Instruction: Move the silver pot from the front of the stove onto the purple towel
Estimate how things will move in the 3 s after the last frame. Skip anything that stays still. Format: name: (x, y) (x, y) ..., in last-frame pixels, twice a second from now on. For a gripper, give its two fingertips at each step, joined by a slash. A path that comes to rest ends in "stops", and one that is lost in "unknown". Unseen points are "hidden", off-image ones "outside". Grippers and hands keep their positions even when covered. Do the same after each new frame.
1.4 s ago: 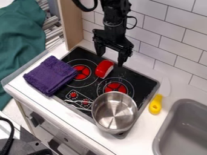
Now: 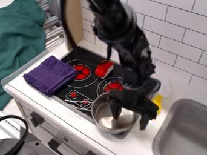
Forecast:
silver pot: (114, 112) (116, 112) (111, 111) (92, 94) (73, 77) (58, 67) (54, 70)
black robot gripper: (116, 119)/(142, 129) (121, 126)/(140, 131) (127, 123)/(133, 126) (107, 102)/(113, 105) (88, 81)/(93, 84) (69, 70)/(74, 73) (67, 78)/(71, 80)

